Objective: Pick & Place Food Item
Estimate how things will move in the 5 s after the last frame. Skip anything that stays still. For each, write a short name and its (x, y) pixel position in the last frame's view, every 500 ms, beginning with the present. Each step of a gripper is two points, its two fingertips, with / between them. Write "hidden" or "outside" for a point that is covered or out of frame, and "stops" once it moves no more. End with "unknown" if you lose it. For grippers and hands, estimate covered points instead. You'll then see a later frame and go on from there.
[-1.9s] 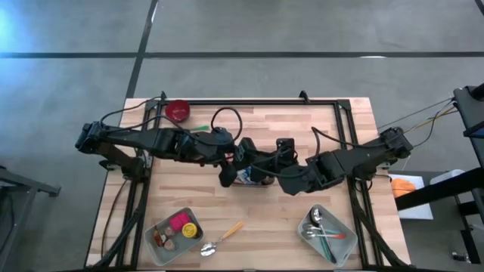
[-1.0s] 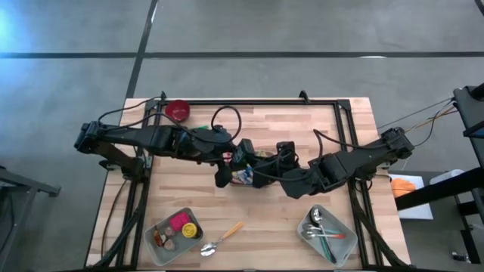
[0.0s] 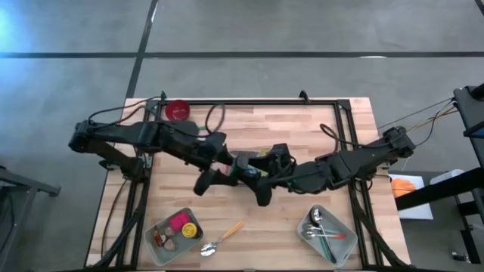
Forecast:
green spice jar with black lid: (238, 166) (237, 163) (238, 163) (238, 166) (239, 170) (240, 171) (240, 171) (239, 173) (235, 176) stops
robot's left gripper: (240, 171)/(237, 185) (242, 168)/(236, 183) (242, 167)/(236, 183) (239, 168)/(234, 182) (236, 169)/(232, 185) (225, 163)/(221, 179) (230, 163)/(231, 176) (231, 168)/(238, 180) (230, 168)/(240, 179) (231, 168)/(241, 179) (234, 170)/(239, 175)
robot's right gripper: (236, 168)/(244, 157) (233, 164)/(240, 150) (234, 162)/(239, 150) (237, 175)/(241, 160) (234, 179)/(239, 162) (238, 176)/(243, 160) (238, 175)/(246, 162) (235, 181)/(241, 168) (232, 185)/(238, 172) stops

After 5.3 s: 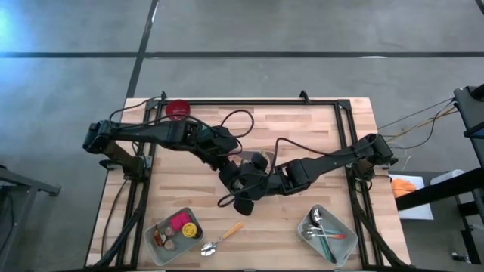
green spice jar with black lid: (231, 177) (231, 177) (231, 177) (231, 177) (220, 180) (199, 196) (170, 224) (171, 233) (174, 239) stops
robot's left gripper: (234, 173)/(238, 179) (228, 177)/(236, 183) (229, 175)/(238, 181) (231, 179)/(236, 182) (227, 178)/(230, 181) (196, 187)/(198, 192) (169, 216)/(171, 223) (167, 233)/(169, 240) (172, 241)/(173, 249) (173, 240)/(174, 247) (175, 240)/(177, 247)

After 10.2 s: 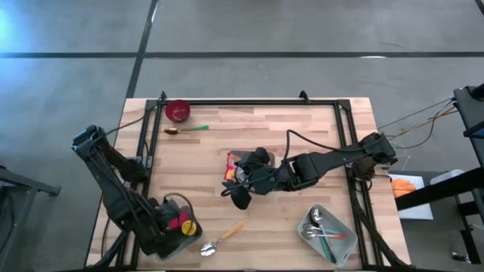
robot's left gripper: (167, 227)/(174, 239) (177, 172)/(184, 182) (187, 131)/(193, 141) (186, 130)/(191, 139) (192, 127)/(196, 136) (189, 125)/(192, 134) (188, 127)/(191, 136) (187, 126)/(190, 136) (187, 130)/(189, 138) stops
robot's right gripper: (223, 182)/(234, 164) (223, 182)/(234, 164) (223, 182)/(234, 163) (226, 181)/(237, 162) (248, 175)/(255, 154) (264, 181)/(260, 163) (269, 182)/(262, 164) (271, 182)/(263, 164) stops

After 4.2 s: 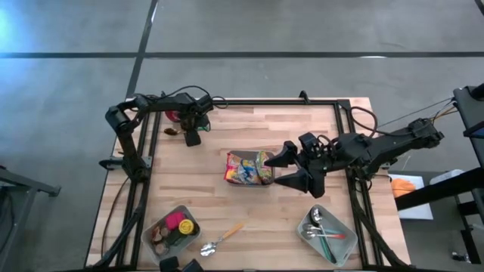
gold spoon with green handle: (186, 130) (186, 130) (186, 130) (186, 130) (185, 136) (185, 137) (185, 137) (184, 138) (183, 141) (185, 141) (193, 145)
robot's left gripper: (188, 131)/(190, 137) (188, 132)/(189, 137) (197, 124)/(202, 130) (197, 127)/(205, 135) (207, 145)/(212, 151) (194, 134)/(197, 142) (182, 135)/(184, 143) (182, 135)/(183, 143) (181, 140)/(181, 141) (183, 142)/(184, 142) (193, 145)/(193, 145)
robot's right gripper: (274, 180)/(264, 164) (274, 180)/(264, 164) (274, 180)/(264, 164) (273, 187)/(263, 172) (272, 190)/(261, 174) (276, 199)/(264, 183) (274, 205)/(261, 189) (275, 205)/(261, 189) (275, 204)/(261, 189) (272, 199)/(259, 184) (266, 188)/(257, 171)

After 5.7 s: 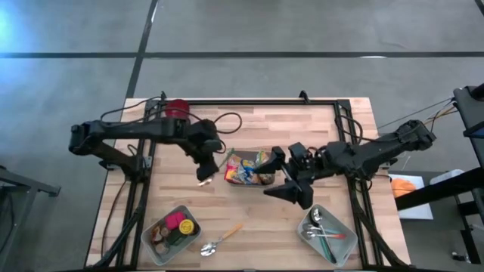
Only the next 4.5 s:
gold spoon with green handle: (216, 168) (228, 170) (237, 169) (240, 168) (237, 175) (235, 175) stops
robot's left gripper: (216, 170)/(216, 170) (227, 174)/(227, 174) (237, 173)/(237, 173) (240, 173)/(240, 173) (236, 177)/(236, 177) (232, 175)/(232, 175) (236, 182)/(236, 182) (234, 178)/(234, 178) stops
robot's right gripper: (264, 192)/(253, 172) (267, 188)/(254, 173) (254, 168)/(253, 157) (253, 170)/(255, 155) (254, 178)/(255, 152) (248, 171)/(244, 149) (246, 164)/(241, 147) (244, 163)/(242, 159) stops

